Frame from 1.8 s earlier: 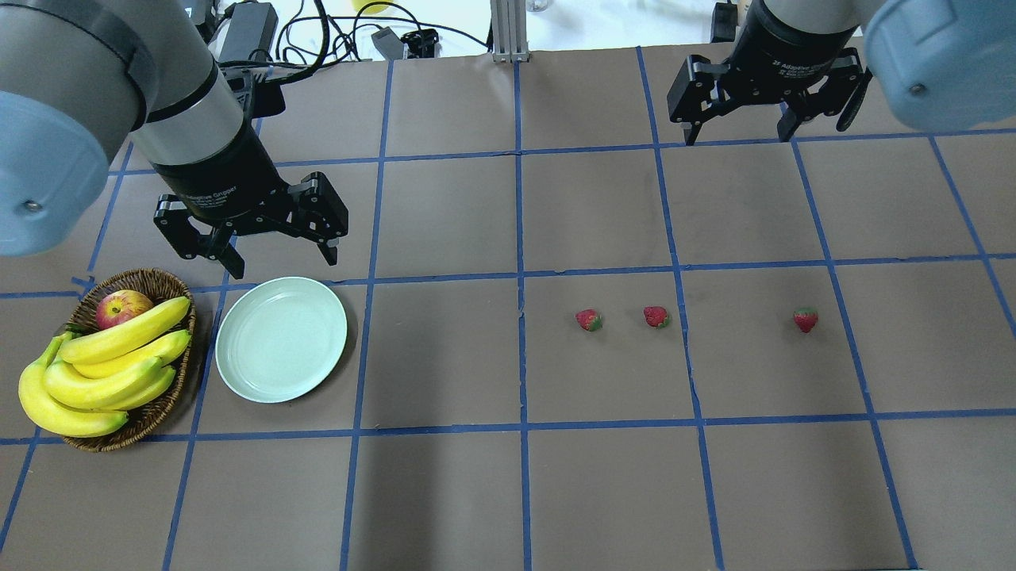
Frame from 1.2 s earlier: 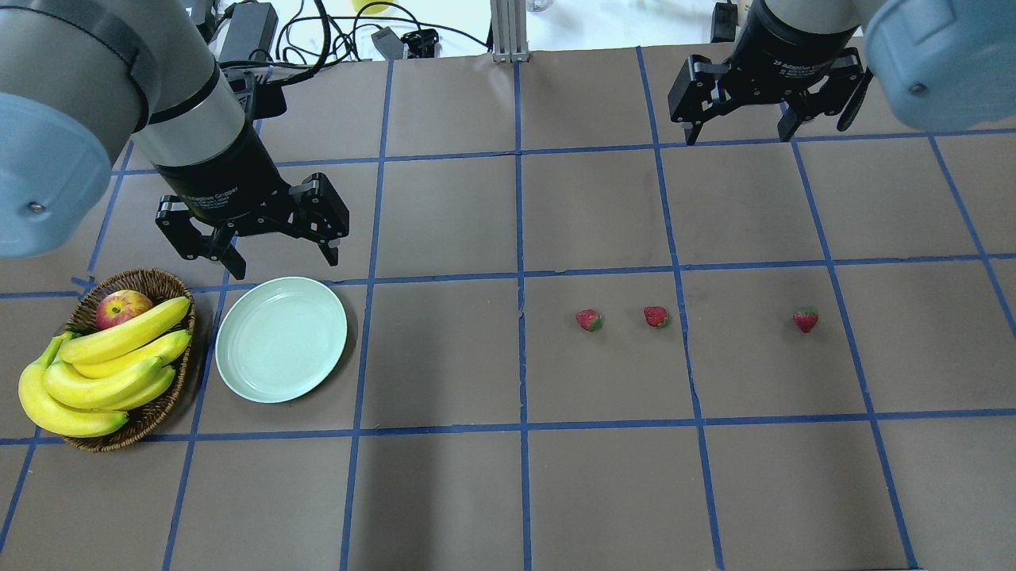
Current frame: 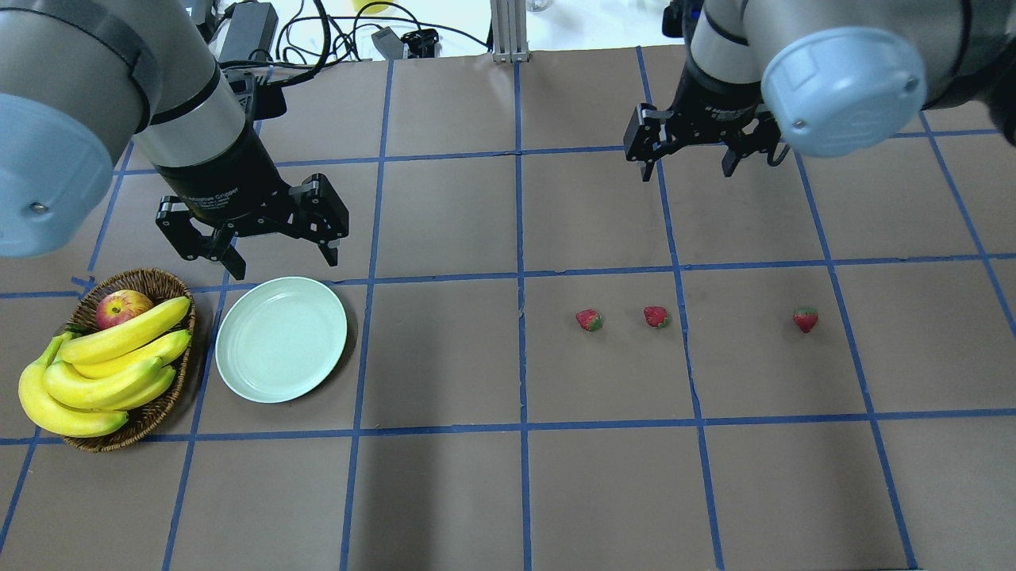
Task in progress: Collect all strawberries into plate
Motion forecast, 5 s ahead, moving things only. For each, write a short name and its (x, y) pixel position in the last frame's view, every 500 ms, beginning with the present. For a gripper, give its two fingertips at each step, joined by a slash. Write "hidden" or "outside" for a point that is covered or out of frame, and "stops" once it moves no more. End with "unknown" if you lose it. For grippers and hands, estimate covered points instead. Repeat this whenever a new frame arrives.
red strawberry: (589, 320) (589, 320) (589, 320) (589, 320) (589, 320) (568, 316) (531, 309) (491, 302) (426, 303) (402, 325) (379, 339)
robot's right gripper: (647, 175)/(721, 172) (567, 258)/(630, 255) (545, 305)/(603, 304) (552, 318)/(610, 317) (560, 325)/(610, 324) (576, 323)/(599, 323) (557, 303)/(579, 304) (475, 305)/(496, 312) (408, 299)/(429, 307) (400, 308)/(426, 316) (439, 281)/(496, 293)

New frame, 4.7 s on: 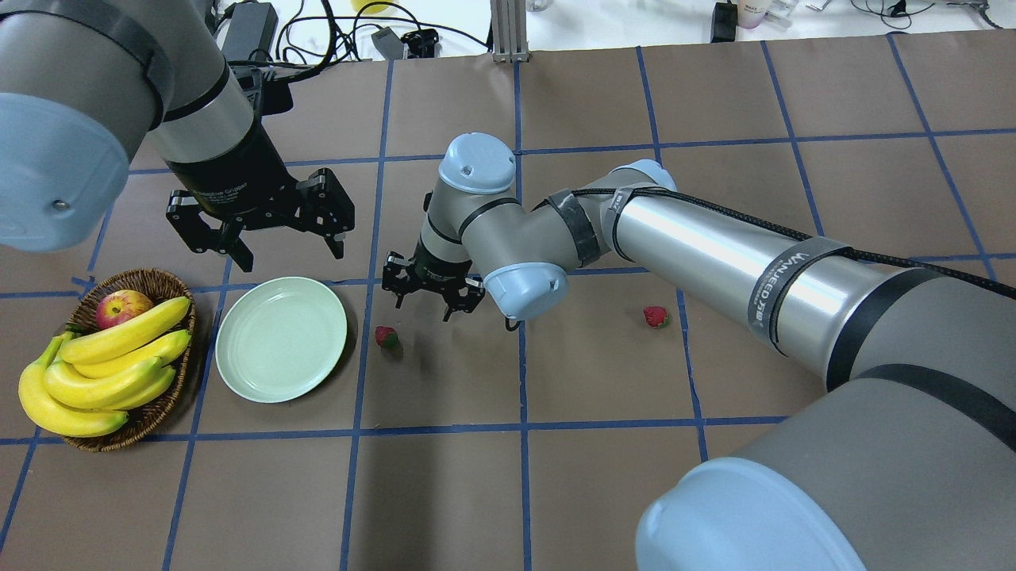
red strawberry: (656, 317) (656, 317) (656, 317) (656, 317) (656, 317) (658, 317) (613, 297) (521, 288) (460, 299) (465, 305) (473, 300)
robot's right gripper: (406, 303)/(443, 313) (483, 263)/(541, 271) (612, 268)/(670, 271) (639, 290)/(695, 295) (638, 309)/(692, 315) (643, 312)/(677, 316) (616, 291)/(639, 295) (509, 278)/(532, 283) (448, 297)/(470, 301) (441, 299)/(490, 305) (522, 257)/(581, 261)

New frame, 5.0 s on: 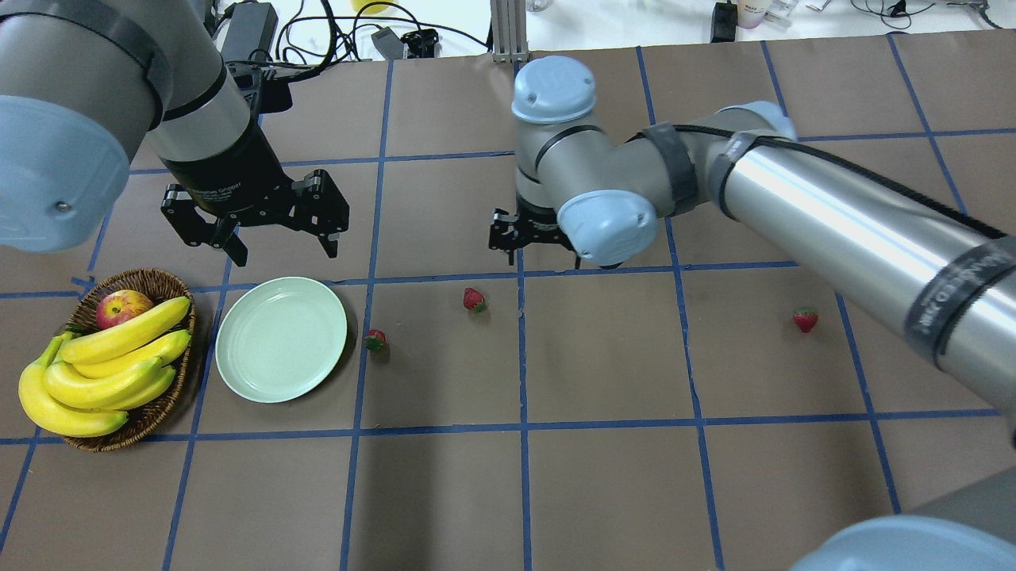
red strawberry: (805, 319) (805, 319) (805, 319) (805, 319) (805, 319) (805, 320) (721, 311) (611, 299) (483, 289) (447, 298) (437, 313)
robot's right gripper: (513, 260)/(572, 264) (653, 248)/(714, 247) (746, 265)/(807, 259) (772, 304)/(827, 298) (779, 316)/(830, 311) (788, 319)/(818, 316) (772, 311)/(793, 310) (620, 289)/(641, 293) (480, 286)/(500, 292) (436, 296)/(456, 301) (428, 310)/(449, 315)

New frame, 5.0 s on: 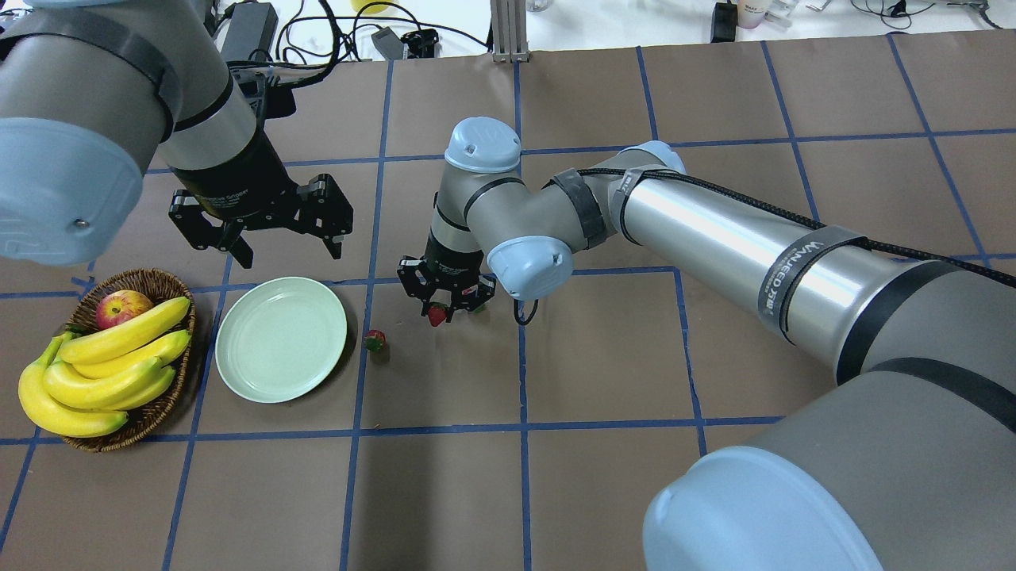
red strawberry: (437, 314) (443, 302) (450, 290) (457, 278) stops
robot's left gripper: (255, 261)/(334, 250) (255, 262)/(334, 251) (254, 262)/(333, 251) (258, 268)/(336, 258) (260, 270)/(338, 259) (261, 271)/(339, 260) (262, 271)/(340, 260) (264, 273)/(342, 261) (263, 266)/(341, 255) (278, 247)/(351, 237) (324, 234)/(388, 224)
robot's right gripper: (428, 310)/(448, 315) (426, 292)/(481, 303) (493, 240)/(554, 243) (647, 191)/(713, 188) (709, 144)/(784, 141) (697, 129)/(782, 124) (704, 136)/(795, 129) (701, 145)/(786, 133) (699, 138)/(784, 126) stops

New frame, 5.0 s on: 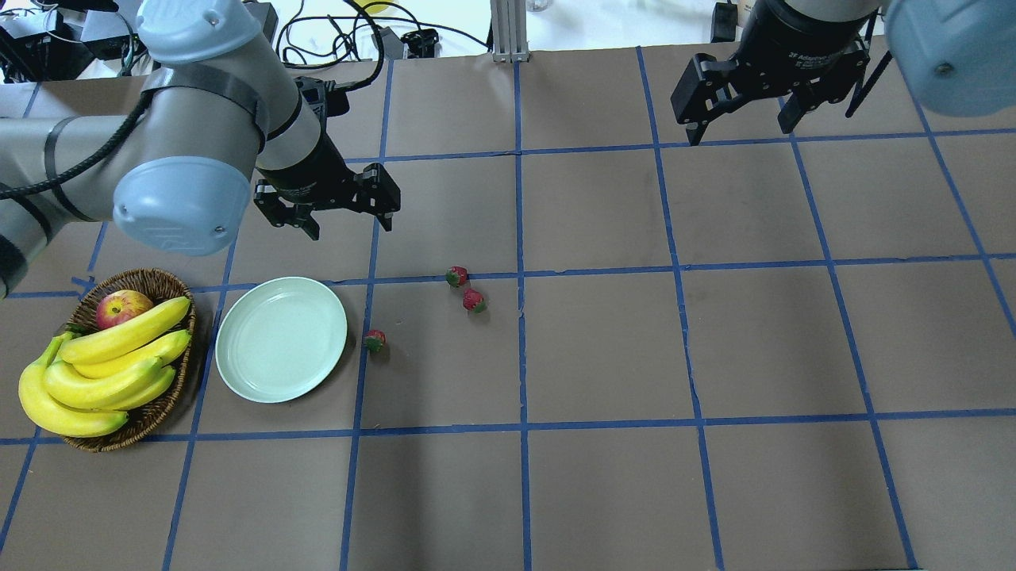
red strawberry: (457, 278) (457, 278) (457, 278) (457, 278) (457, 278) (457, 280) (454, 272) (418, 244) (334, 250) (275, 298) (265, 315)
robot's left gripper: (319, 236)/(384, 225) (376, 235)/(431, 225) (412, 250)/(462, 243) (426, 267)/(474, 261) (433, 272)/(477, 268) (435, 279)/(474, 276) (446, 280)/(464, 278) (417, 253)/(436, 251) (322, 249)/(342, 248) (269, 310)/(289, 309) (258, 329)/(279, 327)

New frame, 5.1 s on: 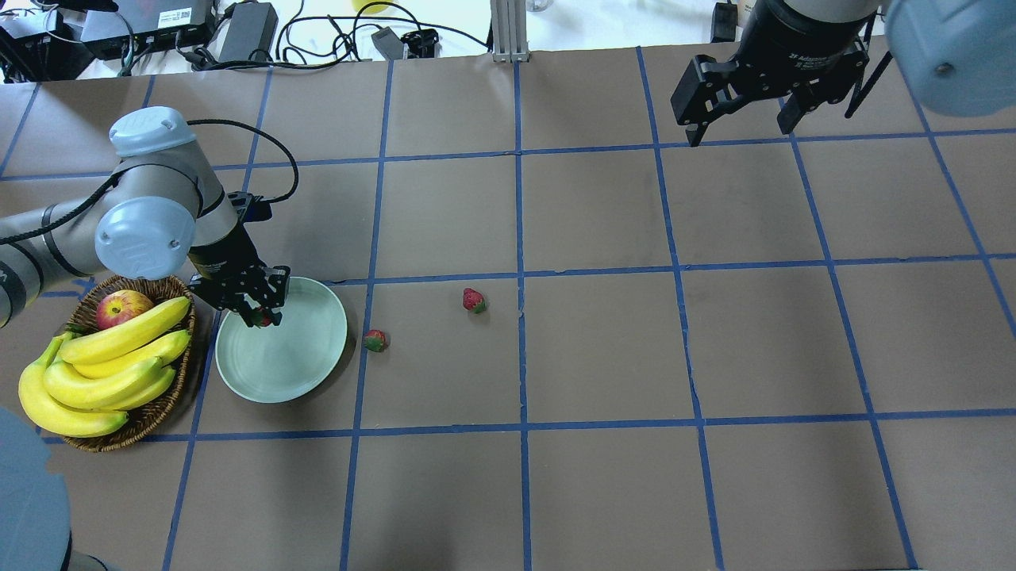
red strawberry: (473, 300) (473, 300) (473, 300) (473, 300) (473, 300) (473, 300) (472, 300) (455, 295) (414, 281) (354, 278) (289, 297)
red strawberry: (264, 317) (244, 331) (237, 336) stops
robot's left gripper: (257, 328)/(279, 326) (237, 310)/(291, 304) (306, 280)/(363, 269) (394, 267)/(449, 255) (430, 287)/(483, 279) (439, 306)/(489, 297) (450, 307)/(492, 299) (462, 302)/(482, 298) (433, 288)/(453, 284) (349, 281)/(370, 278) (284, 311)/(305, 309)

